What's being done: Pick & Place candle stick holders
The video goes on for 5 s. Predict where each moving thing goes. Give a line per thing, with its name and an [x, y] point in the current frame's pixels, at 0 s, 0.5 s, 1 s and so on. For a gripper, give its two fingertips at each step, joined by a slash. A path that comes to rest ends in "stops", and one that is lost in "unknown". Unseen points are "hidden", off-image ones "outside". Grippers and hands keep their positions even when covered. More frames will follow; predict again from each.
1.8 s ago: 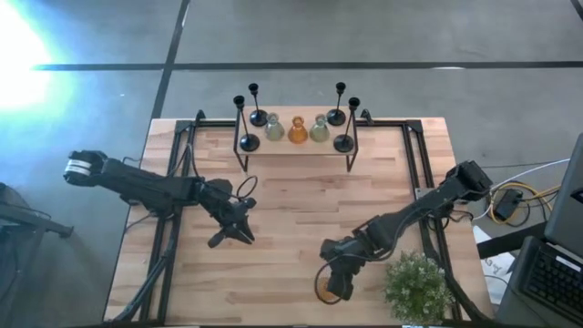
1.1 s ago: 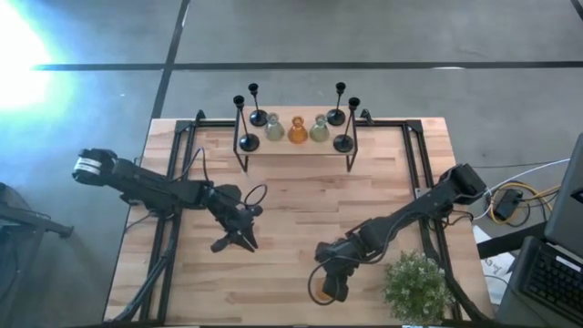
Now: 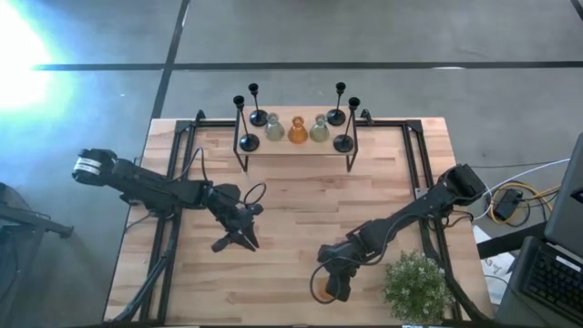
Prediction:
amber glass vase: [326, 290] [327, 292] [322, 268] [308, 239] [306, 236] [302, 232] [299, 227] [298, 226] [295, 222] [298, 177] [303, 142]
robot's left gripper: [260, 248]/[257, 251] [261, 247]/[259, 251] [278, 230]/[277, 234] [303, 224]/[299, 236] [314, 224]/[311, 238] [311, 225]/[308, 239] [314, 222]/[309, 238] [314, 222]/[312, 231] [309, 218]/[308, 226] [307, 162]/[311, 169] [306, 129]/[314, 132]
robot's right gripper: [332, 288]/[334, 284] [331, 286]/[332, 285] [327, 260]/[327, 260] [314, 230]/[314, 230] [312, 224]/[312, 224] [310, 223]/[310, 223] [306, 220]/[306, 220] [305, 220]/[305, 220] [313, 206]/[317, 202] [361, 186]/[367, 183] [397, 180]/[402, 180]

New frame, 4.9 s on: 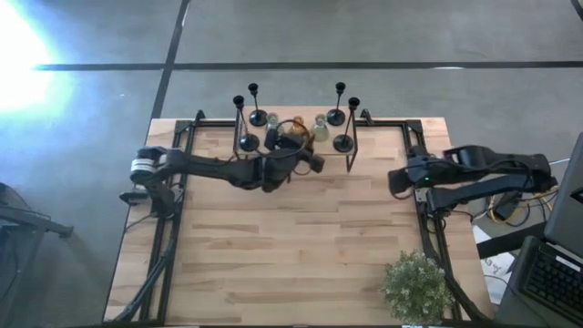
robot's left gripper: [306, 130]/[313, 134] [301, 136]/[308, 138] [295, 137]/[303, 139] [295, 131]/[303, 133] [295, 128]/[303, 130] [299, 128]/[307, 130] [296, 126]/[303, 129] [294, 128]/[301, 130] [297, 129]/[304, 132] [297, 129]/[304, 132] [293, 130]/[308, 135]
robot's right gripper: [390, 179]/[396, 178] [412, 187]/[417, 186] stops

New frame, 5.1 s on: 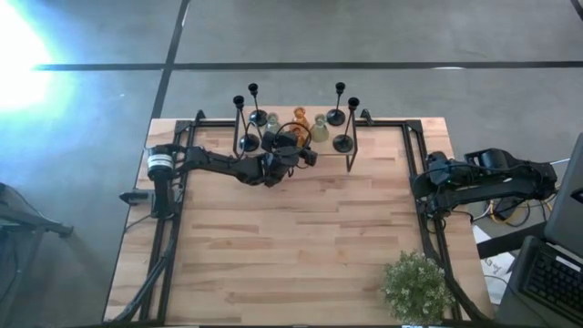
robot's left gripper: [293, 130]/[308, 135] [295, 130]/[309, 136] [294, 129]/[308, 134] [295, 126]/[310, 132] [296, 125]/[310, 131] [296, 123]/[310, 129] [292, 122]/[307, 128] [293, 124]/[308, 131] [292, 127]/[308, 135] [271, 142]/[283, 153] [251, 181]/[251, 182]
robot's right gripper: [412, 188]/[416, 187] [412, 188]/[416, 187] [412, 188]/[417, 187] [413, 188]/[416, 187] [412, 188]/[417, 187] [412, 188]/[416, 187] [412, 188]/[417, 187] [412, 188]/[417, 187] [412, 188]/[417, 187] [411, 185]/[415, 184] [383, 162]/[383, 162]

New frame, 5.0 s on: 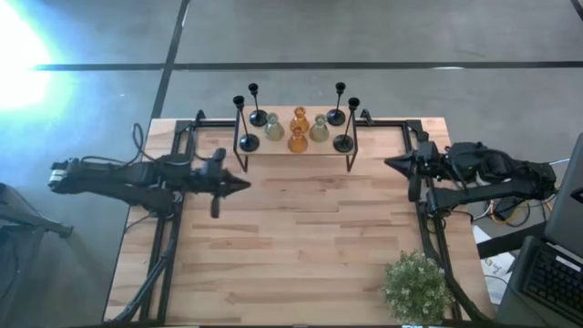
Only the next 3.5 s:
robot's left gripper: [251, 181]/[251, 182] [235, 188]/[235, 188] [235, 183]/[235, 183] [236, 186]/[236, 187] [232, 194]/[232, 195] stops
robot's right gripper: [383, 162]/[383, 162] [379, 168]/[379, 168] [394, 158]/[394, 158] [380, 167]/[380, 167] [368, 191]/[368, 191] [366, 195]/[366, 195] stops

